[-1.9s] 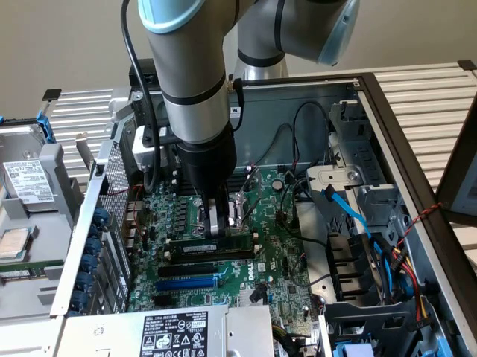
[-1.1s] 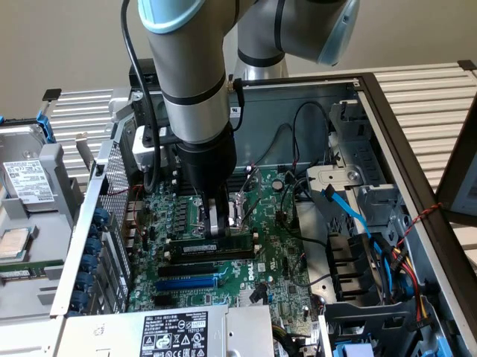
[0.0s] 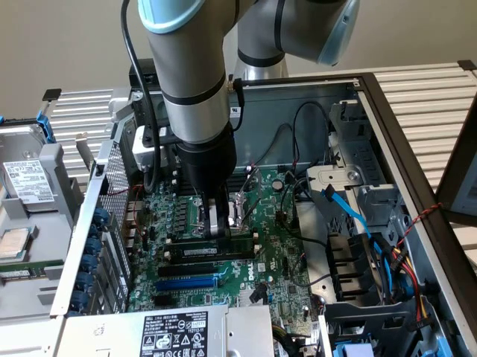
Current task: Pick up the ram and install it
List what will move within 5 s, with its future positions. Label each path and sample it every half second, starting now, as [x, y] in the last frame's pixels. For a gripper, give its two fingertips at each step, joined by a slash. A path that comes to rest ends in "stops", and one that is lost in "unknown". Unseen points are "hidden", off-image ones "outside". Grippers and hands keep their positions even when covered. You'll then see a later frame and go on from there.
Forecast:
black robot gripper: [223, 248]/[220, 234] [223, 247]/[220, 231] [224, 246]/[220, 228] [224, 244]/[220, 225] [224, 242]/[221, 224] [224, 242]/[221, 224] [223, 243]/[220, 224] [220, 243]/[217, 224] [218, 242]/[215, 224] stops

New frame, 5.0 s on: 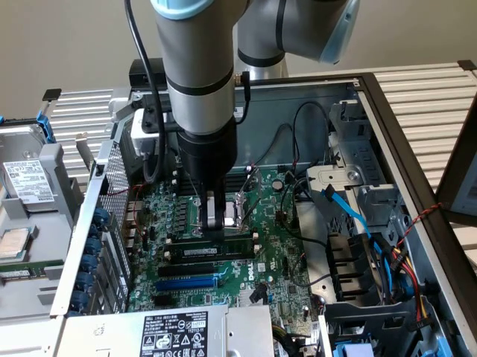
black robot gripper: [216, 240]/[215, 225] [219, 236]/[218, 228] [220, 234]/[220, 230] [221, 235]/[221, 232] [229, 239]/[229, 236] [232, 241]/[231, 238] [233, 243]/[232, 240] [234, 245]/[233, 242] stops

